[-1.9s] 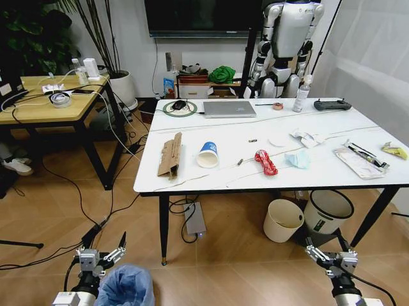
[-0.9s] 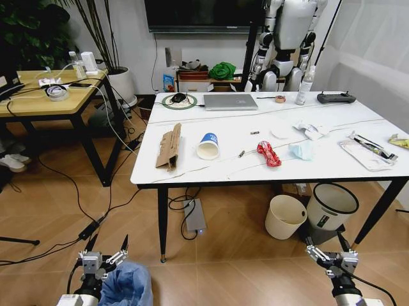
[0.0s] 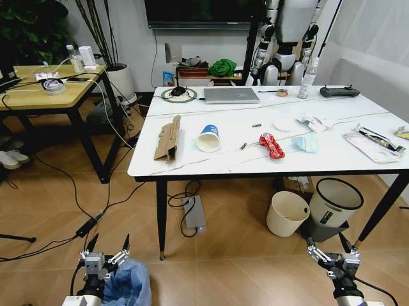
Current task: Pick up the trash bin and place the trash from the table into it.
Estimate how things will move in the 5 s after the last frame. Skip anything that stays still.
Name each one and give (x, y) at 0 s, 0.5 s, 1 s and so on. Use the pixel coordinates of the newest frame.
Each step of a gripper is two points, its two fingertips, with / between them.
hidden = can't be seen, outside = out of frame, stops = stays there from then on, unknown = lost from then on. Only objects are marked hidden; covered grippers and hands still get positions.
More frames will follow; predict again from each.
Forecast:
trash bin with blue liner: (121, 287) (120, 286) (118, 284) (116, 283) (113, 281) (111, 280) (109, 279) (107, 278) (105, 277) (103, 275) (101, 274)
folded brown cardboard piece: (167, 140) (167, 135) (166, 130) (166, 126) (165, 120) (164, 114) (163, 109) (162, 103) (161, 97) (160, 91) (160, 86)
blue and white paper cup: (208, 138) (208, 134) (208, 129) (209, 124) (209, 119) (210, 114) (210, 108) (210, 102) (210, 96) (210, 89) (210, 84)
robot's left gripper: (99, 236)/(127, 236) (97, 234)/(126, 234) (99, 235)/(127, 234) (94, 243)/(123, 241) (108, 246)/(135, 247) (105, 249)/(132, 250) (103, 241)/(130, 245) (98, 244)/(126, 246) (101, 243)/(129, 245) (105, 250)/(132, 250) (85, 250)/(116, 245)
robot's right gripper: (338, 234)/(310, 232) (339, 234)/(310, 232) (338, 234)/(310, 232) (337, 234)/(309, 232) (338, 235)/(310, 232) (338, 235)/(310, 232) (339, 235)/(311, 232) (340, 236)/(311, 233) (338, 237)/(310, 234) (333, 237)/(305, 235) (330, 238)/(302, 235)

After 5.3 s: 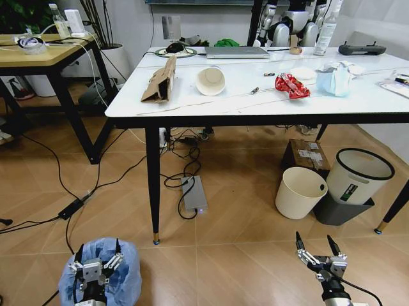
trash bin with blue liner: (100, 274) (100, 274) (100, 274) (100, 274) (101, 274) (104, 273) (119, 275) (147, 267) (163, 264) (170, 260) (172, 260)
folded brown cardboard piece: (159, 83) (159, 83) (159, 83) (159, 83) (159, 83) (159, 83) (159, 83) (159, 83) (159, 83) (160, 87) (161, 94)
blue and white paper cup: (210, 82) (210, 82) (210, 82) (210, 82) (210, 82) (210, 82) (210, 82) (210, 82) (210, 82) (210, 85) (210, 92)
robot's left gripper: (87, 246)/(118, 240) (105, 251)/(131, 250) (57, 271)/(88, 265) (61, 285)/(90, 276) (66, 281)/(81, 277) (75, 279)/(75, 279) (87, 278)/(87, 278) (121, 260)/(121, 260) (134, 255)/(134, 255) (143, 249)/(143, 249) (142, 251)/(142, 251)
robot's right gripper: (326, 237)/(299, 235) (322, 237)/(296, 235) (302, 239)/(278, 238) (305, 241)/(281, 240) (307, 242)/(282, 240) (308, 241)/(283, 239) (309, 241)/(283, 240) stops

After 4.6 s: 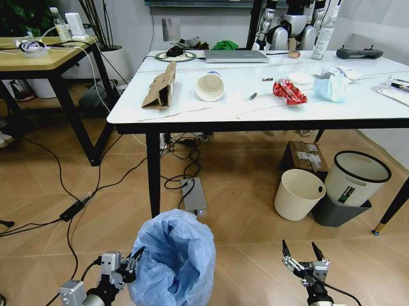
folded brown cardboard piece: (160, 88) (161, 96) (162, 102) (163, 108) (164, 114) (164, 119) (165, 124) (166, 129) (167, 134) (168, 139) (168, 144)
blue and white paper cup: (210, 86) (210, 94) (209, 100) (209, 106) (209, 113) (209, 118) (209, 123) (208, 128) (208, 133) (208, 138) (208, 142)
robot's right gripper: (311, 244)/(285, 243) (311, 243)/(285, 242) (311, 242)/(285, 241) (311, 242)/(286, 241) (311, 242)/(286, 241) (312, 242)/(286, 241) (312, 240)/(286, 240) (324, 228)/(296, 227) (322, 228)/(294, 227) stops

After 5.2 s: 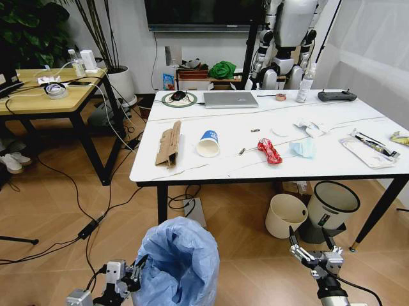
trash bin with blue liner: (176, 265) (178, 265) (165, 264) (159, 263) (153, 263) (147, 262) (140, 262) (137, 261) (137, 261) (137, 261) (145, 262)
folded brown cardboard piece: (169, 145) (169, 149) (169, 149) (169, 149) (169, 149) (169, 149) (169, 149) (167, 149) (164, 150) (162, 150) (165, 158)
robot's left gripper: (146, 257)/(146, 257) (147, 258)/(147, 258) (134, 257)/(134, 257) (125, 260)/(125, 260) (119, 259)/(119, 259) (106, 264)/(107, 264) (102, 263)/(102, 263) (102, 262)/(102, 262) (103, 262)/(103, 262) (102, 261)/(102, 261) (112, 263)/(112, 263)
robot's right gripper: (321, 230)/(293, 229) (321, 230)/(293, 230) (298, 192)/(271, 195) (265, 175)/(241, 172) (232, 152)/(210, 150) (197, 142)/(173, 142) (186, 149)/(163, 149) (184, 154)/(162, 154) (182, 156)/(166, 156) (174, 158)/(170, 158) (177, 152)/(177, 152)

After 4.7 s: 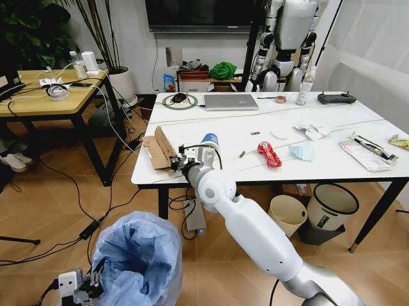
trash bin with blue liner: (137, 261) (151, 263) (153, 265) (152, 267) (156, 266) (163, 264) (160, 260) (150, 258) (143, 258) (141, 258) (139, 258)
folded brown cardboard piece: (160, 150) (167, 163) (170, 194) (172, 229) (165, 228) (153, 202) (134, 204) (116, 213) (113, 213) (125, 233) (146, 262)
robot's left gripper: (103, 260)/(103, 260) (118, 264)/(118, 264) (122, 264)/(122, 264) (119, 279)/(119, 279) (120, 266)/(120, 266) (129, 262)/(129, 262) (130, 255)/(130, 255) (114, 256)/(114, 256) (108, 255)/(108, 255) (104, 256)/(104, 256) (101, 258)/(101, 258)
robot's right gripper: (172, 158)/(172, 158) (181, 160)/(181, 160) (199, 217)/(199, 217) (203, 244)/(202, 244) (194, 239)/(194, 239) (177, 199)/(177, 199) (158, 221)/(158, 222) (147, 232)/(146, 232) (139, 228)/(139, 228) (150, 234)/(143, 239) (166, 216)/(147, 229)

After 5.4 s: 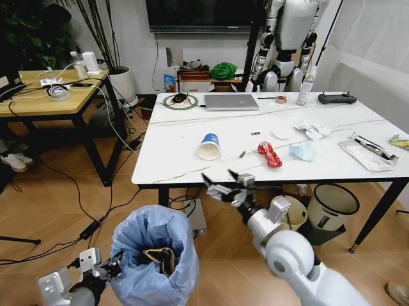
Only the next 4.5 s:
blue and white paper cup: (208, 147) (208, 147) (207, 147) (207, 147) (207, 147) (201, 154) (150, 205) (148, 228) (157, 222) (160, 225)
robot's right gripper: (228, 171)/(205, 175) (235, 156)/(213, 159) (228, 145)/(207, 148) (222, 144)/(210, 146) (215, 144)/(213, 144) (208, 154)/(208, 154) (163, 198)/(163, 198) (158, 218)/(158, 218) (168, 211)/(167, 212) (165, 213)/(165, 213)

